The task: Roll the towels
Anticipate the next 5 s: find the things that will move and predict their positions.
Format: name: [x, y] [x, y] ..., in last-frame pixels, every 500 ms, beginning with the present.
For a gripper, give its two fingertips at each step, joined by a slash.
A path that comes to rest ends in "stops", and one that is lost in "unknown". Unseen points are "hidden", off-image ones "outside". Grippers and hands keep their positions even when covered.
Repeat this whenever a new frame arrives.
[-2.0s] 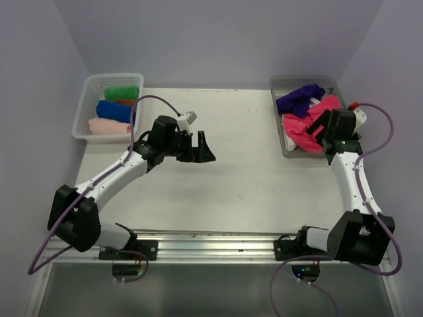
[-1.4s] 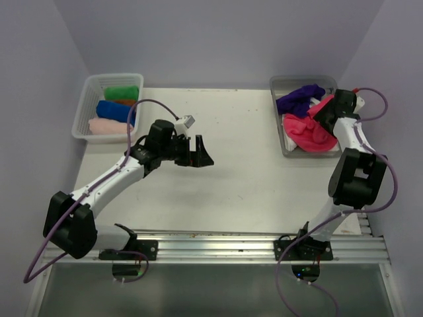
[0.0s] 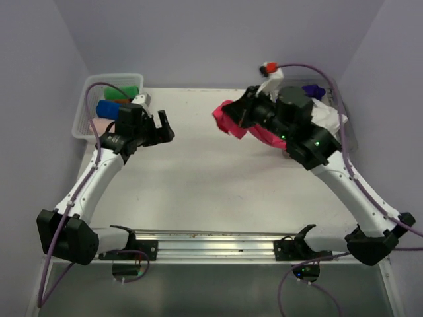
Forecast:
red towel: [251, 125] [241, 147] [231, 166] [231, 166] [231, 166] [231, 166] [231, 166] [230, 158] [206, 153] [187, 154] [187, 157]
robot's left gripper: [152, 139]/[174, 134] [142, 147]/[163, 140] [184, 193]/[201, 192] [197, 190]/[197, 190] [178, 136]/[178, 136] [179, 185]/[194, 182] [190, 189]/[201, 187] [188, 157]/[188, 157] [142, 120]/[142, 120] [139, 138]/[139, 138] [140, 137]/[140, 137]
robot's right gripper: [224, 107]/[224, 107] [213, 152]/[231, 148] [261, 154]/[279, 158] [263, 155]/[281, 159] [265, 163]/[283, 167] [263, 165]/[280, 170] [262, 165]/[280, 170] [275, 164]/[294, 170] [270, 153]/[286, 160] [249, 157]/[265, 162] [229, 157]/[241, 160]

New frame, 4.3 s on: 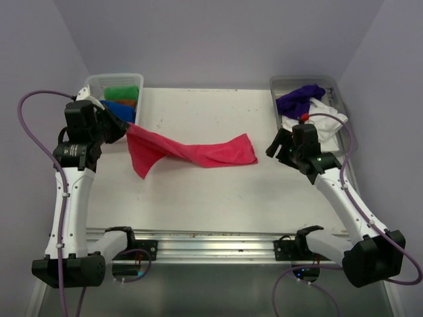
red towel: [188, 153] [187, 156] [190, 155] [201, 145] [201, 167] [200, 177] [200, 177] [203, 164] [206, 138] [203, 152] [202, 170]
robot's left gripper: [130, 125]/[130, 125] [140, 137]/[140, 137] [136, 132]/[136, 132] [117, 111]/[117, 111] [133, 137]/[133, 137] [135, 142]/[135, 142] [137, 143]/[137, 143] [134, 132]/[134, 132] [116, 102]/[116, 102] [97, 110]/[97, 110] [85, 151]/[85, 151]
robot's right gripper: [267, 151]/[283, 158] [235, 166]/[250, 169] [235, 152]/[235, 152] [273, 127]/[273, 127] [265, 142]/[275, 145] [258, 190]/[271, 195] [254, 195]/[260, 198] [264, 161]/[264, 161] [302, 134]/[302, 134] [340, 156]/[340, 156] [333, 177]/[333, 177]

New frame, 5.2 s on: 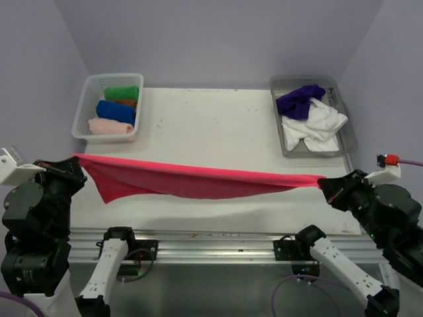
red towel: [188, 179] [198, 177] [197, 173] [195, 166] [196, 164] [196, 169] [196, 172] stops
robot's left gripper: [75, 156]/[75, 156] [114, 150]/[114, 150] [116, 153]/[116, 153] [112, 151]/[112, 151] [118, 147]/[118, 147] [117, 156]/[117, 156] [121, 176]/[121, 176] [118, 180]/[118, 180] [119, 186]/[119, 186] [123, 190]/[123, 190] [116, 195]/[126, 182]
robot's right gripper: [321, 178]/[321, 178] [277, 142]/[277, 142] [260, 135]/[260, 135] [262, 127]/[262, 127] [266, 126]/[266, 126] [268, 139]/[268, 139] [271, 163]/[271, 163] [272, 163]/[272, 163] [272, 171]/[272, 171] [272, 173]/[272, 173] [268, 172]/[276, 175]

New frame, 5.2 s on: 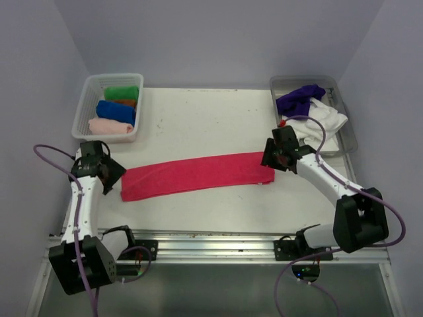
red towel: [196, 174] [198, 177] [200, 181] [200, 186] [201, 186] [206, 184] [236, 187] [234, 188] [226, 188] [220, 188] [217, 188]
robot's left gripper: [113, 186]/[123, 174] [139, 187]/[151, 178] [140, 185]/[152, 177] [137, 182]/[149, 174] [137, 183]/[149, 175] [147, 184]/[160, 179] [194, 186]/[206, 183] [184, 177]/[197, 173] [173, 191]/[184, 187] stops
robot's right gripper: [262, 163]/[272, 165] [253, 167]/[261, 168] [259, 187]/[267, 189] [271, 195]/[280, 199] [272, 197]/[272, 197] [286, 186]/[286, 186] [299, 171]/[299, 171] [285, 166]/[285, 166] [232, 167]/[232, 167] [210, 167]/[210, 167] [196, 177]/[196, 177]

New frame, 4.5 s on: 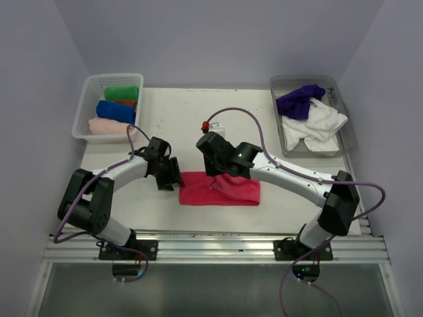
robot's left gripper: [174, 189]/[184, 185] [174, 189]/[184, 185] [170, 189]/[180, 185] [158, 178]/[168, 173] [177, 184]/[186, 183] [183, 188]/[184, 188] [183, 182]/[183, 182] [180, 191]/[180, 191] stops
robot's right gripper: [208, 168]/[208, 168] [196, 178]/[196, 178] [182, 183]/[188, 181] [208, 170]/[212, 169] [225, 175]/[229, 175] [225, 175]/[228, 175] [228, 175]/[232, 175] [235, 173]/[241, 172] [240, 172]/[240, 172] [240, 170]/[246, 169] [241, 173]/[241, 173]

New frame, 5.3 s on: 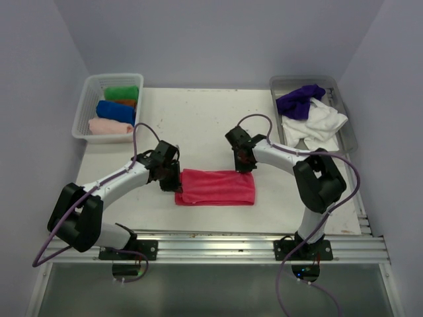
red towel: [215, 188] [217, 186] [217, 186] [217, 186] [217, 186] [217, 186] [217, 186] [219, 188] [211, 194] [219, 187] [223, 182]
robot's left gripper: [182, 191]/[182, 191] [182, 193]/[182, 193] [188, 168]/[190, 167] [188, 180]/[189, 180] [178, 175]/[178, 175] [177, 169]/[177, 169] [175, 179]/[175, 179] [177, 178]/[177, 178] [184, 193]/[184, 193] [201, 169]/[201, 169] [200, 163]/[200, 163]
robot's right gripper: [243, 171]/[243, 171] [245, 170]/[245, 170] [247, 164]/[247, 164] [248, 177]/[248, 177] [251, 177]/[251, 177] [250, 181]/[257, 181] [251, 185]/[261, 186] [253, 189]/[260, 190] [238, 210]/[247, 210] [247, 201]/[258, 202] [247, 194]/[257, 195]

